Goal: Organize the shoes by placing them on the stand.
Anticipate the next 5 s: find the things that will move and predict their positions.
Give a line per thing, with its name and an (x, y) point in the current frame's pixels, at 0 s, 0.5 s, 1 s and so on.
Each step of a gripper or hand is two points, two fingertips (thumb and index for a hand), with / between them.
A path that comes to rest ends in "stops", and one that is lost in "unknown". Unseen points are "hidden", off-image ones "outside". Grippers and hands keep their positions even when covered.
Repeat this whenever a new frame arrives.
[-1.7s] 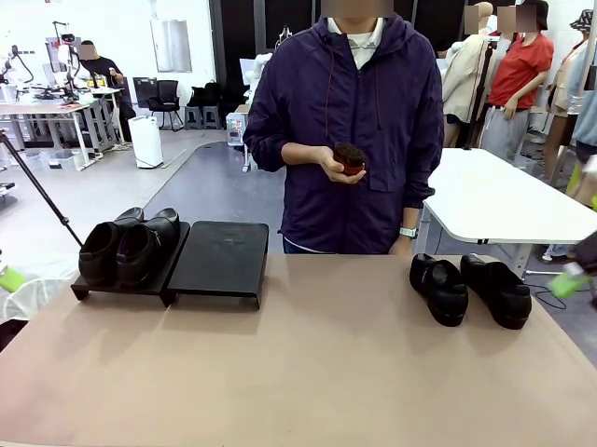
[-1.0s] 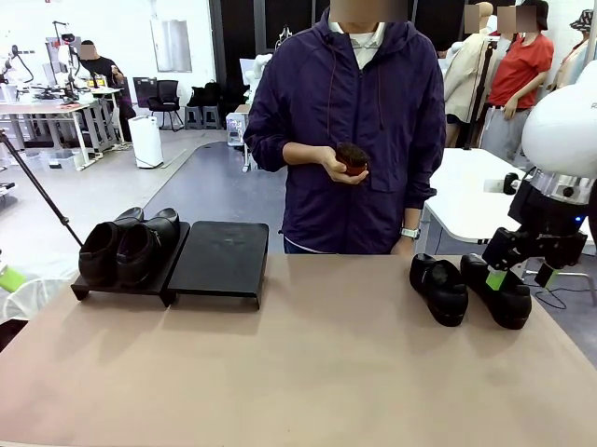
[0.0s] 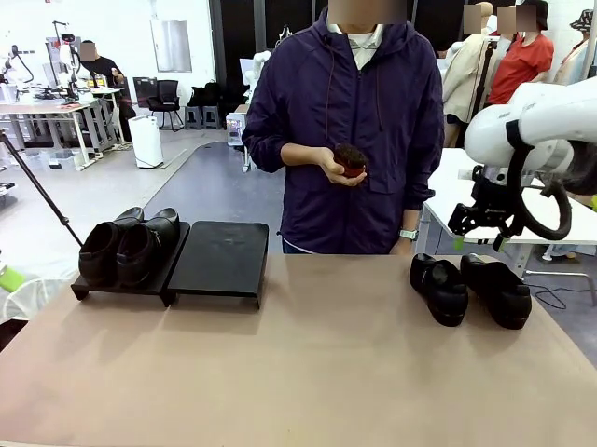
black leather shoe: (439, 289) (439, 289) (439, 289) (439, 289) (444, 291) (469, 300) (493, 309) (513, 317) (489, 325) (398, 336) (305, 338)
brown shoe brush: (349, 160) (349, 160) (349, 159) (348, 161) (348, 163) (346, 163) (345, 164) (342, 164) (336, 163) stops
hand on the left: (342, 170)/(366, 174) (342, 170)/(365, 174) (342, 170)/(365, 173) (341, 171)/(364, 175) (341, 173)/(363, 178) (339, 174)/(361, 178) (337, 174)/(359, 178) (335, 174)/(357, 178) (329, 173)/(351, 175) stops
robot's right gripper: (497, 250)/(460, 247) (487, 268)/(452, 265) (482, 280)/(447, 277) (472, 286)/(450, 284) (461, 286)/(457, 286) (465, 274)/(464, 274) (516, 267)/(514, 267) (540, 310)/(538, 310) (532, 314)/(530, 314) (418, 344)/(416, 344) (316, 338)/(314, 338)

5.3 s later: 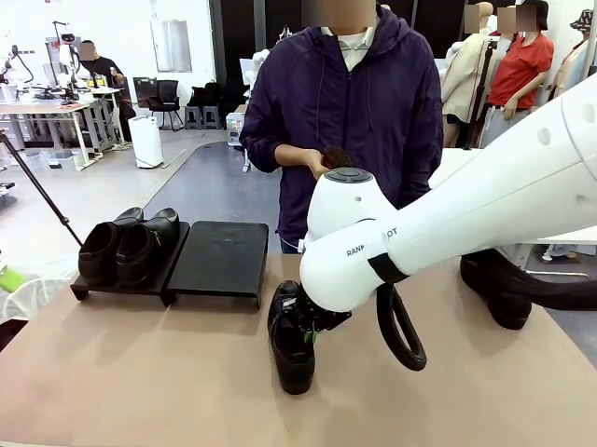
brown shoe brush: (337, 163) (339, 163) (340, 163) (333, 169) (300, 205) hidden hidden (260, 247) hidden hidden hidden
hand on the left: (329, 172)/(352, 176) (330, 172)/(354, 176) (331, 172)/(354, 176) (326, 179)/(347, 183) (294, 214)/(312, 218) (265, 236)/(271, 244) (251, 244)/(246, 257) (255, 245)/(252, 258) outside outside outside
robot's left gripper: (16, 286)/outside (16, 286)/outside (16, 286)/outside (16, 286)/outside (15, 286)/outside (16, 286)/outside (16, 286)/outside (16, 286)/outside (20, 287)/outside (235, 340)/(184, 342) (351, 346)/(299, 350)
robot's right gripper: (311, 340)/(309, 340) (314, 347)/(309, 347) (327, 346)/(299, 344) (359, 328)/(311, 323) (566, 311)/(517, 305) outside/(584, 295) outside/(576, 300) stops

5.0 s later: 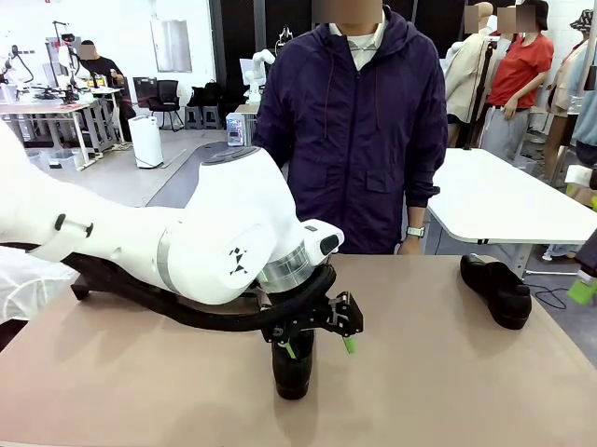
black leather shoe: (294, 346) (294, 346) (294, 346) (294, 346) (294, 346) (297, 347) (301, 344) (301, 277) (255, 253) (198, 243) (160, 234)
robot's left gripper: (351, 346)/(299, 350) (346, 352)/(293, 356) (341, 332)/(294, 329) (350, 339)/(304, 335) (341, 344)/(308, 341) (324, 343)/(316, 343) (321, 341)/(321, 341) (331, 275)/(331, 275) (225, 224)/(225, 224) (170, 227)/(170, 227) (169, 227)/(169, 227)

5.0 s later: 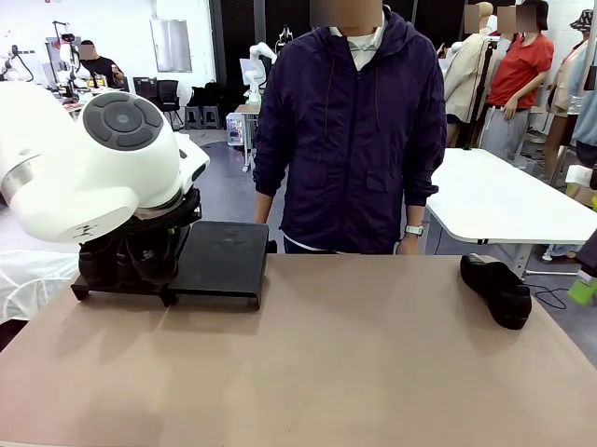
black leather shoe: (160, 234) (180, 228) (215, 215) (206, 227) (201, 238) (200, 245) stops
robot's left gripper: (169, 227)/(169, 227) (191, 221)/(191, 221) (227, 212)/(227, 212) (217, 226)/(217, 226) (210, 240)/(210, 240) (208, 247)/(207, 247) (216, 232)/(195, 224) (217, 203)/(177, 189) (119, 239)/(74, 235) (96, 255)/(51, 259) (96, 255)/(51, 259)

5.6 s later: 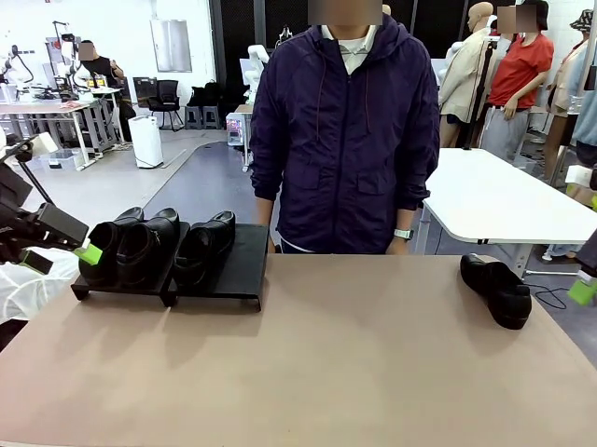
black leather shoe: (497, 290) (497, 290) (497, 290) (497, 290) (497, 290) (497, 290) (497, 290) (497, 290) (499, 287) (486, 281) (447, 281)
robot's right gripper: outside/(577, 300) (562, 267)/(518, 277) (513, 248)/(473, 254) (506, 241)/(467, 245) (505, 262)/(468, 260) (508, 278)/(471, 274) (504, 284)/(470, 281) (492, 286)/(476, 285) (487, 284)/(486, 284) (494, 257)/(492, 257) (432, 269)/(431, 268)

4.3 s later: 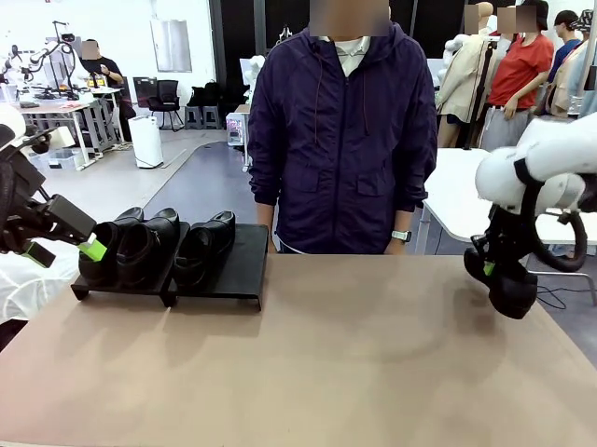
black leather shoe: (502, 281) (463, 281) (409, 299) (388, 311) (371, 319) (348, 330) (340, 336) (330, 340) stops
robot's right gripper: (492, 272)/(490, 272) (470, 255)/(468, 254) (386, 293)/(384, 292) (375, 296)/(373, 296) (361, 306)/(359, 306) (340, 318)/(338, 318) (325, 325)/(323, 325) (312, 333)/(310, 332) (319, 335)/(302, 332) (349, 309)/(307, 299) (550, 293)/(513, 286)

